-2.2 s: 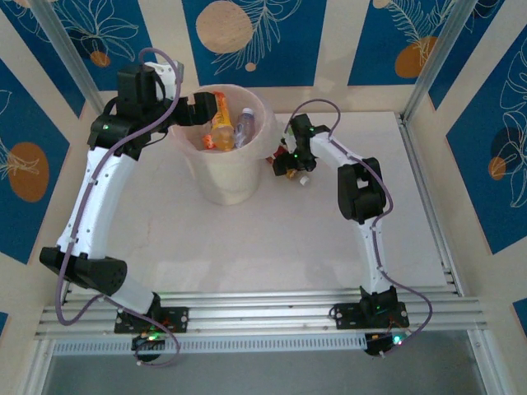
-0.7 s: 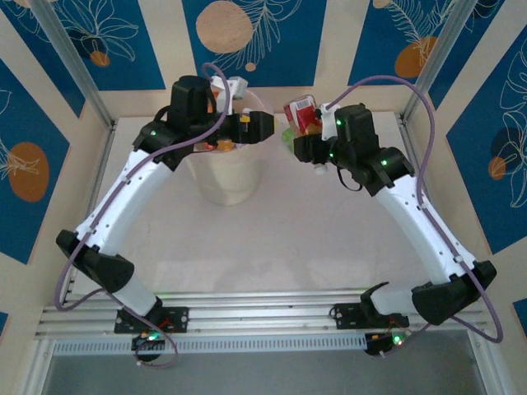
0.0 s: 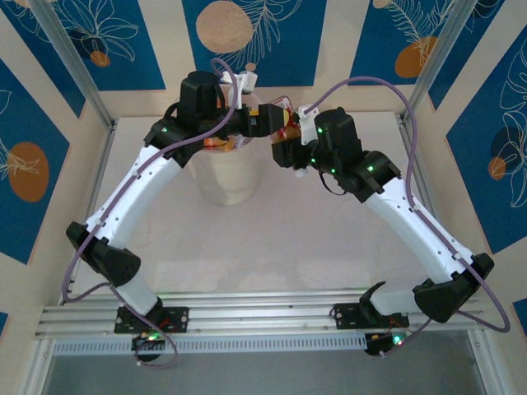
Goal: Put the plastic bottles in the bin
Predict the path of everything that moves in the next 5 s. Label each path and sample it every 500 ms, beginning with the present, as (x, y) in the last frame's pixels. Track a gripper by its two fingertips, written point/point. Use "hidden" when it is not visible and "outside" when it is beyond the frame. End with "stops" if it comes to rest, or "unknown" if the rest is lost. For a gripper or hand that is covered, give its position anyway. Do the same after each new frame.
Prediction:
red and gold label bottle: (288, 132) (287, 128) (243, 95) (221, 84) (232, 104) (240, 118) stops
robot's left gripper: (269, 118)/(288, 118) (270, 114)/(283, 113) (234, 90)/(246, 87) (194, 62)/(208, 58) (211, 93)/(225, 89) (222, 106)/(238, 100) (214, 98)/(232, 93) (232, 85)/(246, 84) (234, 93)/(248, 94) (225, 95)/(245, 96) (205, 93)/(234, 93)
robot's right gripper: (276, 146)/(295, 139) (274, 142)/(293, 136) (267, 141)/(298, 130) (277, 139)/(310, 129) (278, 142)/(311, 133) (281, 142)/(315, 135) (290, 133)/(322, 129) (295, 122)/(324, 122) (288, 129)/(312, 130) (283, 135)/(305, 134) (281, 140)/(303, 139)

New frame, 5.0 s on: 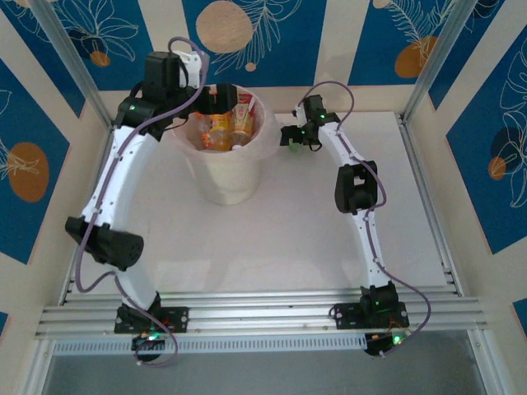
green label clear bottle: (293, 140) (293, 140) (293, 140) (293, 140) (294, 133) (300, 110) (297, 109) (289, 109) (280, 109) (254, 101) (205, 97)
robot's left gripper: (205, 93)/(234, 93) (176, 102)/(209, 101) (168, 100)/(202, 98) (166, 101)/(200, 99) (166, 102)/(200, 99) (181, 99)/(211, 96) (249, 104)/(273, 106) (271, 110)/(292, 115) (279, 114)/(290, 116) (260, 105)/(269, 106) (191, 95)/(202, 92)
robot's right gripper: (281, 140)/(303, 139) (282, 140)/(300, 139) (280, 146)/(297, 146) (283, 147)/(297, 147) (286, 150)/(299, 149) (299, 118)/(315, 117) (291, 131)/(308, 127) (280, 131)/(296, 125) (272, 133)/(287, 127) (259, 135)/(288, 123) (270, 141)/(302, 132)

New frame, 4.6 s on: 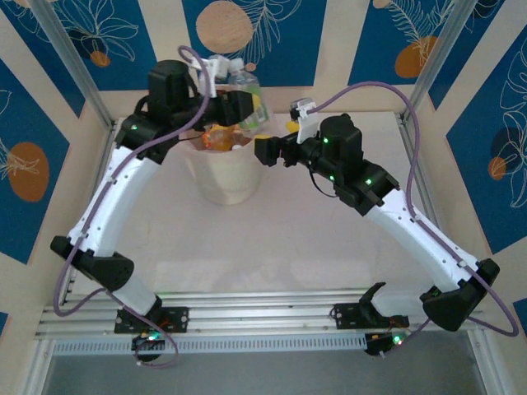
green label clear bottle: (248, 100) (194, 96) (204, 120) (200, 132) (197, 135) stops
robot's left gripper: (246, 100)/(256, 100) (191, 97)/(203, 93) (196, 111)/(210, 107) (191, 119)/(212, 114) (178, 115)/(202, 110) (142, 123)/(176, 116) (132, 186)/(165, 178) (139, 203)/(171, 199) (140, 201)/(170, 198) (147, 198)/(175, 196) (155, 187)/(182, 188)
robot's right gripper: (258, 137)/(287, 125) (272, 141)/(304, 132) (275, 146)/(307, 138) (274, 146)/(307, 138) (273, 147)/(306, 140) (298, 150)/(334, 147) (350, 182)/(385, 189) (353, 203)/(385, 208) (355, 199)/(385, 205) (346, 191)/(373, 195) (337, 183)/(365, 185)

